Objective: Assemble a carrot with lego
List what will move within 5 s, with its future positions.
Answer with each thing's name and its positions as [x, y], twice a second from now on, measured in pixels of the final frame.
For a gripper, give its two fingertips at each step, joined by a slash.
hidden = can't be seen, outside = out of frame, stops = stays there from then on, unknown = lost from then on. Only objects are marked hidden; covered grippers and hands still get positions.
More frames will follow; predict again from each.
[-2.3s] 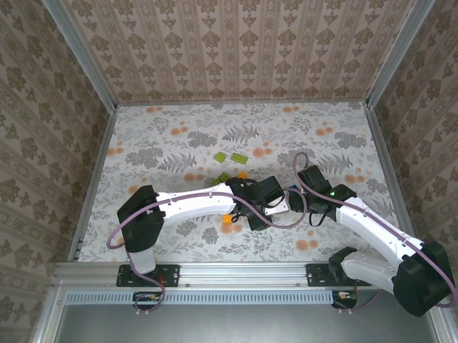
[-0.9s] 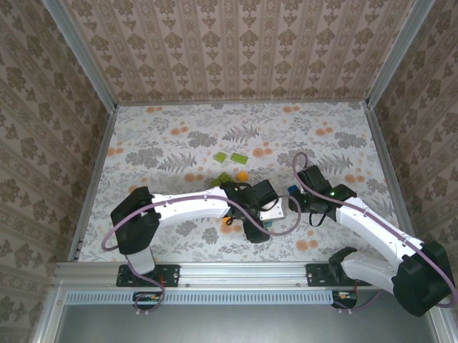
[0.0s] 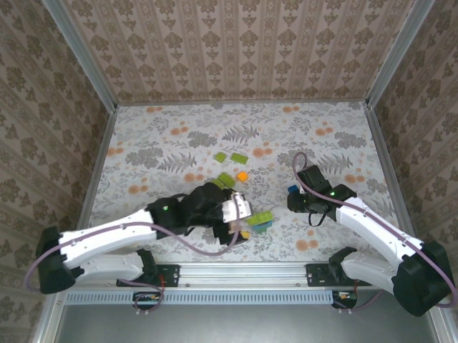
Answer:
robot's left gripper: [240, 203]/[247, 232] [236, 216]/[243, 244] [243, 208]/[252, 235] [252, 208]/[260, 234] [255, 204]/[263, 230] [259, 207]/[265, 225] [262, 208]/[266, 222] [262, 212]/[264, 222] stops
robot's right gripper: [292, 202]/[299, 202] [292, 202]/[299, 202] [284, 196]/[291, 195] [284, 198]/[291, 197] [284, 198]/[291, 197] [283, 198]/[291, 197] [282, 202]/[289, 200] [280, 204]/[287, 202] [275, 203]/[283, 201] [271, 206]/[278, 204] [268, 207]/[275, 205]

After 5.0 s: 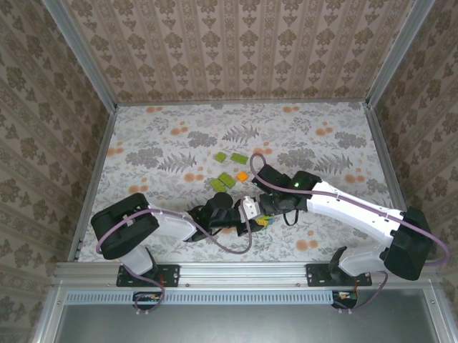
small square lime lego brick: hidden hidden hidden hidden hidden hidden hidden [297, 217] [292, 219] [286, 221] [284, 222]
robot's right gripper: [268, 207]/[275, 205] [268, 207]/[276, 205] [268, 207]/[276, 206] [268, 207]/[276, 206] [269, 207]/[276, 206] [269, 207]/[277, 206] [280, 198]/[288, 198] [294, 212]/[302, 212] [288, 213]/[298, 214] [286, 212]/[301, 213] [280, 217]/[296, 218]

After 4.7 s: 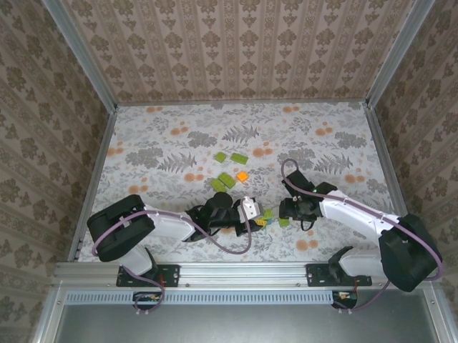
robot's left gripper: [262, 213]/[264, 221] [262, 213]/[264, 221] [262, 212]/[264, 221] [262, 212]/[264, 220] [260, 212]/[263, 223] [255, 214]/[259, 229] [255, 211]/[259, 228] [256, 212]/[260, 227] [258, 210]/[262, 227] [260, 208]/[263, 222] [261, 211]/[263, 221]
robot's right gripper: [285, 213]/[300, 215] [279, 221]/[295, 221] [277, 221]/[292, 221] [280, 221]/[289, 220] [284, 209]/[291, 208] [279, 204]/[287, 203] [273, 203]/[281, 202] [270, 205]/[278, 204] stops

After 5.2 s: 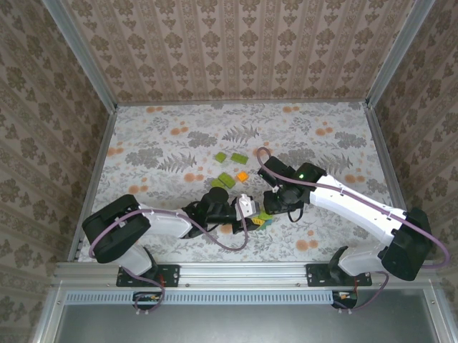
green, blue and lime lego stack: [261, 219] [262, 218] [262, 218] [263, 217] [263, 217] [263, 216] [263, 215] [263, 214] [251, 208] [228, 188] [203, 162]
small square lime lego brick: hidden hidden hidden [268, 210] [269, 210] [270, 210] [271, 209] [272, 207] [261, 199] [235, 175] [206, 145]
robot's left gripper: [261, 212]/[263, 220] [262, 210]/[263, 219] [262, 210]/[263, 218] [262, 210]/[263, 218] [262, 209]/[264, 218] [262, 209]/[263, 217] [262, 208]/[264, 217] [262, 208]/[264, 217] [246, 201]/[249, 209] [229, 175]/[233, 182] [197, 158]/[203, 159]
robot's right gripper: [270, 209]/[278, 207] [270, 213]/[278, 212] [265, 211]/[273, 210] [266, 211]/[274, 210] [270, 210]/[278, 209] [270, 209]/[277, 208] [265, 210]/[282, 207] [266, 196]/[284, 195] [281, 185]/[299, 186] [277, 191]/[294, 191] [274, 193]/[290, 192]

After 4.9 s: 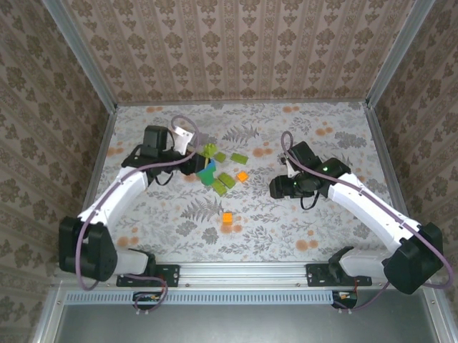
green, blue and lime lego stack: [207, 166] [187, 146] [181, 142] [182, 144] [183, 146] stops
small square lime lego brick: [210, 149] [189, 130] [182, 126] [184, 130] [186, 134] [188, 136] [192, 138] stops
robot's left gripper: [201, 158]/[207, 161] [182, 141]/[187, 141] [176, 138]/[180, 135] [175, 135]/[180, 132] [177, 143]/[181, 140] [175, 145]/[182, 140] [164, 146]/[176, 137] [148, 122]/[169, 121] [152, 142]/[171, 135] stops
robot's right gripper: [274, 191]/[291, 191] [269, 196]/[285, 195] [266, 196]/[281, 195] [266, 197]/[281, 196] [266, 197]/[280, 196] [266, 197]/[280, 196] [265, 198]/[279, 197] [248, 202]/[263, 198] [213, 191]/[227, 185] stops

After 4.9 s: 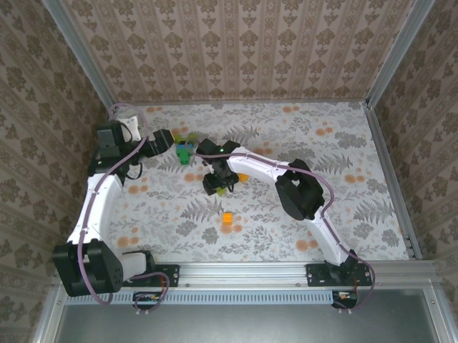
rectangular lime lego brick: [218, 186] [218, 186] [220, 188] [221, 190] [226, 195] hidden hidden [227, 213] stops
robot's right gripper: [213, 191]/[227, 184] [212, 189]/[224, 183] [215, 189]/[224, 185] [216, 190]/[223, 186] [223, 198]/[229, 191] [235, 216]/[237, 209] [230, 219]/[231, 211] stops

